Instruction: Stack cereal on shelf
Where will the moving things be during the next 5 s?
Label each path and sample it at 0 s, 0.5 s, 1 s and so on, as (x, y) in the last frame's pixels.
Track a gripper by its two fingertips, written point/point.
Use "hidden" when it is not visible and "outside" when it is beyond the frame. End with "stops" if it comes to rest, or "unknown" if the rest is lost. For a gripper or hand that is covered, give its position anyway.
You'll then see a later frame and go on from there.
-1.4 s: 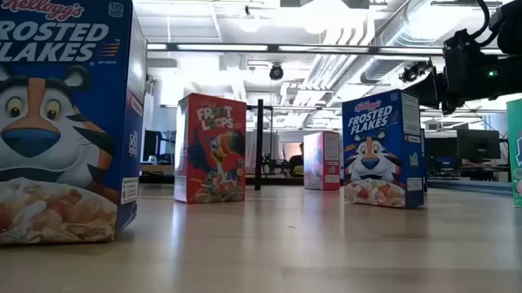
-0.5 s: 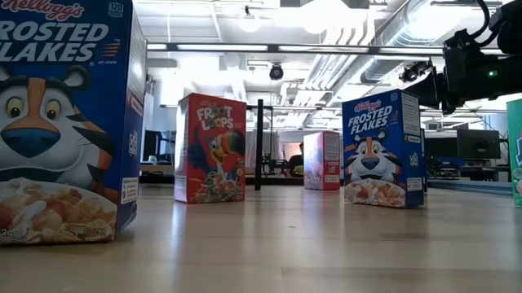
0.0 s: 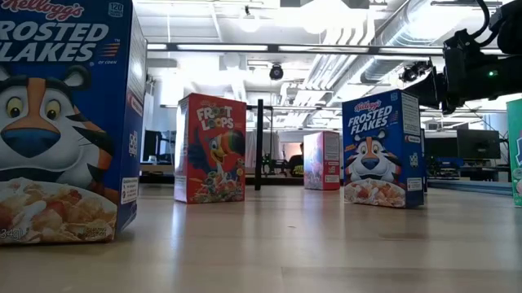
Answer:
blue Frosted Flakes box: (406, 160) (406, 160) (406, 160) (406, 160) (406, 160) (406, 160) (406, 160) (406, 160) hidden (325, 73) (276, 70)
robot's right gripper: (393, 97)/(393, 97) (393, 97)/(393, 97) (393, 97)/(393, 97) (412, 18)/(412, 18) (381, 63)/(387, 69) (376, 107)/(401, 110) (382, 129)/(409, 132) (386, 142)/(407, 144) (389, 139)/(402, 141) (337, 69)/(346, 73) (273, 49)/(277, 53)

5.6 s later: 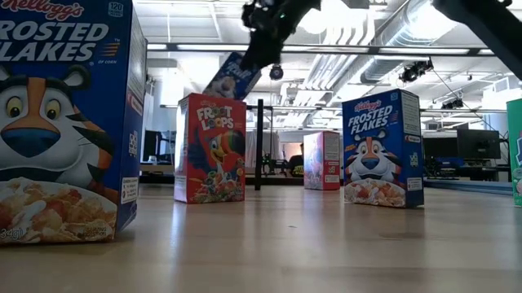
blue Frosted Flakes box: (231, 82) (223, 121) (231, 135) (231, 136) (231, 136) (235, 136) stops
robot's left gripper: (146, 90)/(146, 90) (146, 90)/(146, 90) (146, 90)/(146, 90) (146, 90)/(146, 90) (146, 90)/(146, 90) (146, 90)/(146, 90) (146, 90)/(146, 90) (146, 90)/(146, 90) (146, 90)/(146, 90) (147, 87)/(147, 87) (148, 65)/(148, 65)
robot's right gripper: (240, 71)/(243, 75) (232, 110)/(236, 112) (233, 112)/(239, 112) (229, 87)/(234, 88) (229, 126)/(230, 126) (230, 132)/(230, 132) (199, 87)/(199, 87) (157, 81)/(157, 81) (211, 42)/(211, 42) (286, 44)/(286, 44) (292, 63)/(292, 63)

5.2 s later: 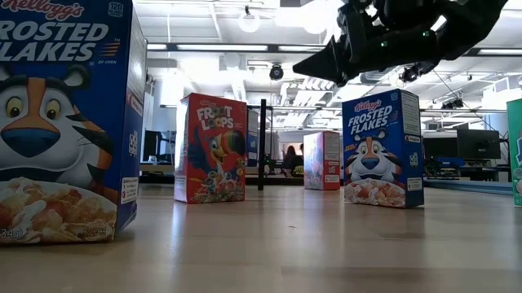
robot's left gripper: (144, 36)/(144, 36) (182, 73)/(182, 73) (224, 89)/(223, 87) (245, 100)/(242, 98) (242, 117)/(237, 119) (237, 120)/(234, 122) (232, 119)/(231, 121) (235, 124)/(234, 126) (237, 123)/(236, 125) (240, 116)/(240, 117) (238, 96)/(239, 98)
robot's right gripper: (293, 69)/(293, 69) (296, 85)/(296, 85) stops

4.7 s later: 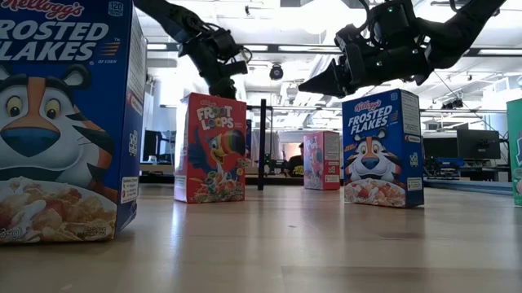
robot's left gripper: (241, 113)/(241, 114) (236, 78)/(237, 77) (232, 74)/(233, 73) (142, 69)/(144, 66) (56, 63)/(70, 53) (14, 87)/(22, 83) (13, 99)/(19, 96) (7, 107)/(12, 106) (37, 104)/(36, 101) (137, 87)/(137, 83) (184, 103)/(181, 103)

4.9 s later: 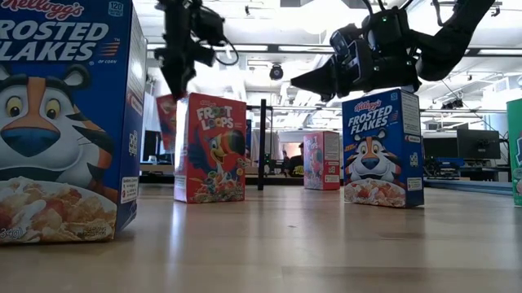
red Froot Loops box: (177, 120) (190, 140) (193, 142) hidden hidden hidden hidden hidden hidden hidden hidden
robot's left gripper: (181, 101)/(178, 100) (193, 118)/(190, 118) (196, 117)/(193, 118) (197, 118)/(194, 118) (198, 118)/(196, 118) (198, 106)/(196, 107) (202, 107)/(203, 106) (199, 137)/(199, 137) (194, 136)/(194, 136) (192, 138)/(192, 138) (204, 123)/(204, 123)

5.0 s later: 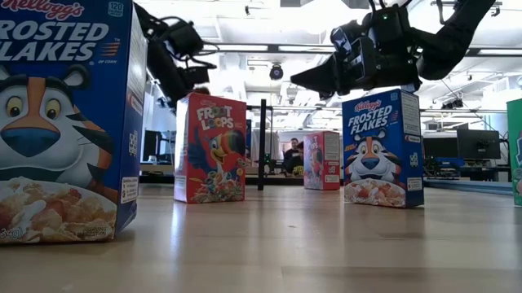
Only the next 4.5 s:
robot's left gripper: (202, 125)/(202, 125) (209, 80)/(209, 80) (171, 75)/(171, 74) outside outside outside outside outside outside outside

